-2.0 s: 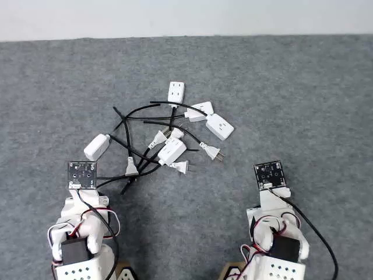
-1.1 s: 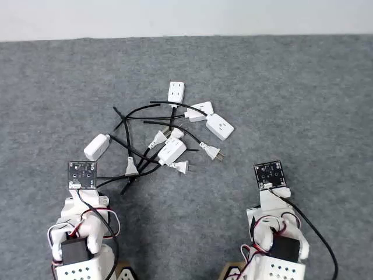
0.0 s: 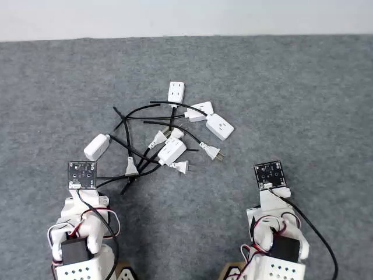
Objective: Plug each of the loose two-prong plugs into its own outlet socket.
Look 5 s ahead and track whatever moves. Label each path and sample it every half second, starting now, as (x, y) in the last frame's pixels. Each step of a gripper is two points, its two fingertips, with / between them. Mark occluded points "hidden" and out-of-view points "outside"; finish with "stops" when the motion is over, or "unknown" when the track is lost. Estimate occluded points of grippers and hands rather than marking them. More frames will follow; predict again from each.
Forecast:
white two-prong plug with black cord: (131, 167) (131, 167) (131, 167) (131, 167) (131, 167) (131, 167) (131, 167) (131, 167) (131, 167) (132, 167) (139, 170)
left gripper: (85, 192)/(90, 192) (85, 192)/(90, 192) (82, 191)/(90, 189) (79, 189)/(89, 185) (70, 180)/(85, 173) (57, 158)/(79, 151) (72, 142)/(98, 141) (85, 139)/(112, 143) (85, 142)/(106, 147) (98, 150)/(112, 155) (139, 177)/(152, 184)
right gripper: (265, 195)/(270, 195) (265, 195)/(270, 195) (265, 195)/(270, 195) (265, 195)/(270, 195) (264, 192)/(273, 191) (266, 183)/(280, 182) (267, 176)/(284, 174) (266, 178)/(282, 177) stops

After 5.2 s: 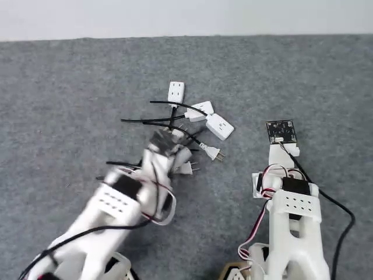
white outlet socket with black cord: hidden hidden (170, 198) (170, 198) hidden (194, 209) hidden hidden hidden hidden (195, 211)
left gripper: (155, 188)/(168, 196) (163, 194)/(177, 199) (148, 187)/(167, 195) (144, 187)/(162, 196) (166, 198)/(179, 206) (174, 201)/(186, 209) (179, 206)/(191, 216) (184, 212)/(195, 223) (144, 198)/(156, 205) (104, 184)/(117, 187) (77, 176)/(91, 175)
right gripper: (266, 178)/(282, 177) (267, 177)/(283, 176) (267, 177)/(283, 176) (267, 177)/(283, 176) (267, 177)/(283, 176) (267, 177)/(283, 176) (267, 177)/(283, 176) (267, 177)/(283, 176) (242, 180)/(253, 173) (216, 182)/(222, 170) (195, 182)/(197, 166)

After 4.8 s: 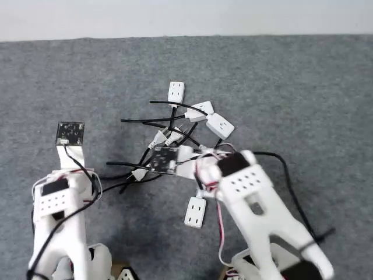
white two-prong plug with black cord: (183, 169) (183, 169) (183, 169) (181, 170) (178, 169) (176, 167) (178, 157) (179, 147) (182, 140) (180, 153) hidden
left gripper: (77, 175)/(91, 175) (76, 177)/(91, 175) (76, 178)/(91, 176) (76, 178)/(91, 176) (76, 178)/(91, 176) (76, 178)/(91, 176) (79, 177)/(94, 176) (83, 175)/(97, 175) (97, 173)/(112, 175) (144, 174)/(157, 181) (159, 183)/(170, 191)
right gripper: (199, 184)/(202, 168) (185, 177)/(186, 162) (180, 177)/(179, 161) (179, 176)/(178, 163) (177, 173)/(177, 163) (175, 170)/(175, 162) (177, 163)/(179, 156) (178, 155)/(183, 149) (181, 150)/(188, 145) (182, 166)/(189, 161) (184, 174)/(191, 168)

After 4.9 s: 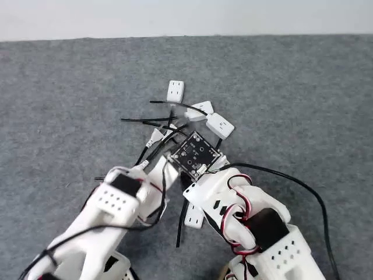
white two-prong plug with black cord: hidden hidden (226, 177) (252, 174) (268, 172) (268, 172) (268, 172) (269, 172) (278, 174) (282, 174) (263, 172)
left gripper: (161, 178)/(173, 187) (152, 194)/(163, 203) (124, 176)/(139, 181) (163, 195)/(181, 205) (190, 207)/(208, 217) (194, 207)/(209, 215) (194, 208)/(207, 216) (195, 205)/(207, 214) (204, 190)/(218, 197) (204, 178)/(220, 183) (169, 178)/(184, 184)
right gripper: (183, 173)/(191, 167) (185, 177)/(193, 171) (221, 178)/(229, 175) (248, 174)/(256, 173) (264, 172)/(272, 172) (264, 172)/(272, 172) (263, 172)/(272, 172) (265, 172)/(273, 172) (274, 173)/(282, 174) (278, 174)/(286, 175) (259, 172)/(267, 171)

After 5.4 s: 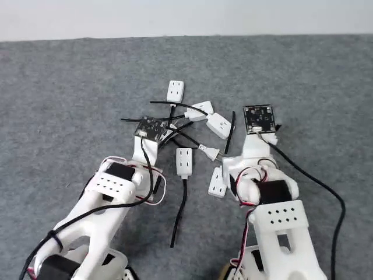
white two-prong plug with black cord: (248, 169) (240, 173) (237, 174) (235, 174) (235, 174) (236, 176) (229, 174) (226, 173) stops
right gripper: (244, 170)/(252, 169) (236, 174)/(244, 173) (233, 175)/(241, 173) (231, 175)/(239, 173) (231, 176)/(239, 174) (232, 177)/(240, 175) (226, 177)/(233, 174) (222, 175)/(230, 172) stops

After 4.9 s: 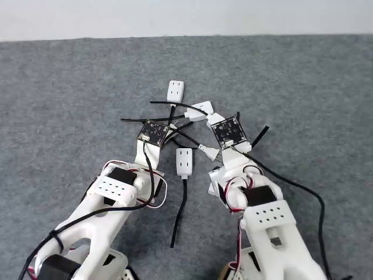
white two-prong plug with black cord: (227, 174) (224, 176) (225, 177) (230, 174) (245, 169) (259, 163) hidden hidden hidden hidden hidden
left gripper: (143, 181)/(158, 187) (143, 181)/(158, 187) (143, 181)/(158, 187) (143, 181)/(158, 187) (143, 181)/(159, 186) (143, 181)/(159, 186) (155, 178)/(172, 182) (173, 173)/(194, 175) (173, 168)/(194, 169) (174, 164)/(194, 164) (174, 166)/(194, 165)
right gripper: (223, 176)/(231, 173) (221, 178)/(229, 175) (221, 178)/(229, 175) (227, 176)/(234, 173) (241, 170)/(249, 168) (255, 164)/(263, 162) outside outside outside outside outside

